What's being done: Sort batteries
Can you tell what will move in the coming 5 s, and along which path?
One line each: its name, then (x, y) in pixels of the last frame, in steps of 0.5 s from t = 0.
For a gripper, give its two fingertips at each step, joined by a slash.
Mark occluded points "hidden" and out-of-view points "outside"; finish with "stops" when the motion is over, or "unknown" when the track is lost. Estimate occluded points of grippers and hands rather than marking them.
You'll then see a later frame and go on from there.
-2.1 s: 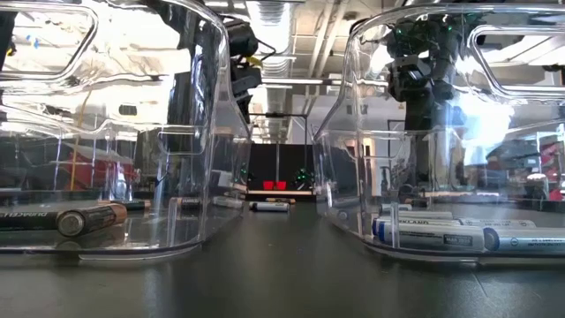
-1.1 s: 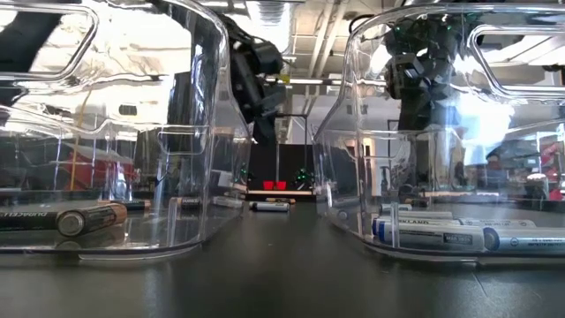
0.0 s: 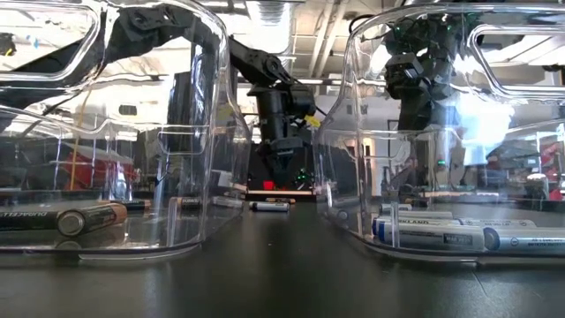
left gripper: (284, 184)/(280, 184) (280, 189)/(276, 189) (277, 194)/(273, 193) (276, 197)/(272, 196) (276, 199)/(271, 198) (275, 200)/(270, 199) (275, 201)/(271, 200) (276, 201)/(272, 200) stops

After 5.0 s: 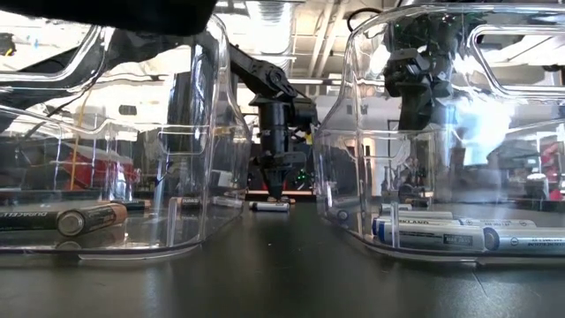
white and blue battery: (277, 199) (290, 165) (312, 114) (362, 63) (389, 87) (397, 119) (405, 151) (412, 162) (424, 184) (438, 215) (438, 215)
left gripper: (277, 199)/(274, 198) (292, 166)/(288, 165) (315, 115)/(311, 114) (365, 63)/(359, 64) (394, 87)/(388, 88) (405, 119)/(398, 119) (416, 150)/(408, 151) (425, 160)/(416, 161) (433, 182)/(423, 182) (440, 177)/(420, 183) (421, 153)/(405, 158)
right gripper: (411, 164)/(418, 164) (414, 160)/(421, 160) (423, 148)/(429, 148) (430, 132)/(436, 132) (424, 127)/(430, 127) (425, 119)/(431, 119) (426, 112)/(432, 112) stops

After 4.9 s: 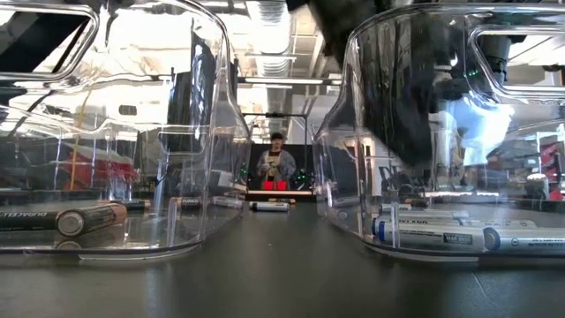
left gripper: (427, 165)/(411, 170) (378, 71)/(368, 76) (331, 93)/(324, 97) (289, 112)/(283, 114) (262, 117)/(257, 118) (254, 116)/(249, 117) (258, 113)/(252, 114) (261, 110)/(256, 111) (265, 107)/(260, 108) stops
right gripper: (426, 111)/(433, 111) (426, 111)/(432, 111) (420, 133)/(426, 133) (415, 152)/(421, 152) (413, 161)/(419, 161) (414, 178)/(421, 178) (416, 190)/(422, 190) (416, 196)/(422, 196) (416, 200)/(422, 200) stops

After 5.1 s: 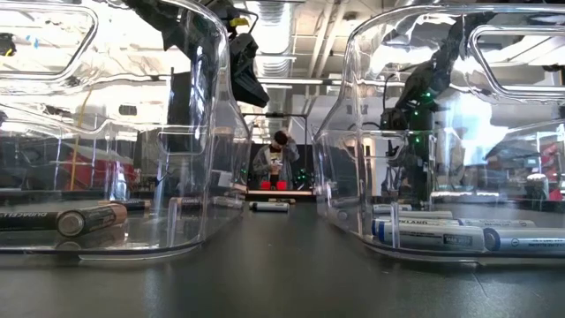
white and blue battery: (418, 201) (419, 199) (425, 178) (437, 132) (438, 106) (422, 90) (418, 122) (421, 177) (422, 211) (420, 212) (414, 211)
left gripper: (267, 105)/(261, 107) (267, 105)/(261, 107) (267, 105)/(261, 107) (266, 106)/(261, 108) (262, 111)/(257, 112) (218, 111)/(213, 111) (190, 107)/(184, 106) (172, 105)/(166, 104) (162, 103)/(155, 102) stops
right gripper: (417, 201)/(421, 201) (417, 199)/(422, 199) (422, 178)/(428, 178) (435, 132)/(440, 132) (435, 106)/(441, 106) (419, 91)/(426, 91) (414, 122)/(422, 122) (415, 178)/(426, 178) (419, 208)/(433, 209) (423, 170)/(437, 172) (421, 116)/(432, 116)

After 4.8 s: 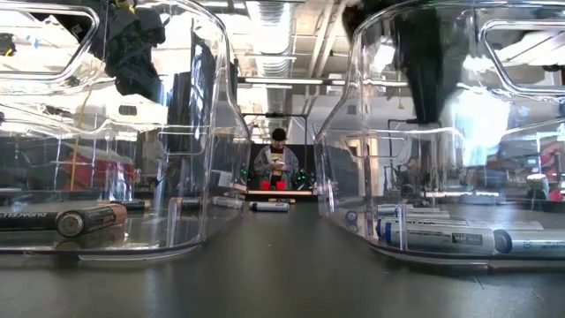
white and blue battery: (417, 211) (409, 210) (403, 210) stops
right gripper: (421, 123)/(433, 122) (420, 106)/(430, 106) (419, 127)/(427, 127) (418, 172)/(425, 172) (414, 194)/(420, 194) (411, 200)/(417, 200) (411, 201)/(417, 201) (411, 201)/(417, 201) (411, 201)/(417, 201) (411, 201)/(417, 201) (413, 196)/(418, 196)

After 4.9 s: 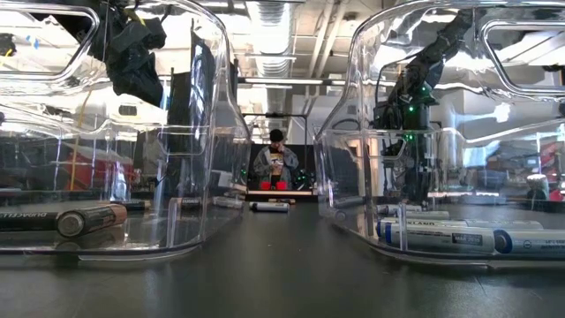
white and blue battery: (426, 216) (426, 216) (426, 216) (426, 216) (426, 216) (426, 216) (432, 216) (439, 217) stops
white and blue battery: (413, 201) (422, 177) (425, 133) (428, 90) (416, 108) (394, 167) (409, 187) (423, 206) (425, 211) stops
right gripper: (411, 201)/(417, 201) (419, 177)/(425, 177) (422, 134)/(428, 134) (425, 91)/(431, 91) (413, 109)/(420, 109) (390, 168)/(398, 168) (405, 185)/(415, 185) (419, 202)/(431, 202) (425, 174)/(436, 175) (428, 135)/(437, 136) (425, 128)/(433, 128)

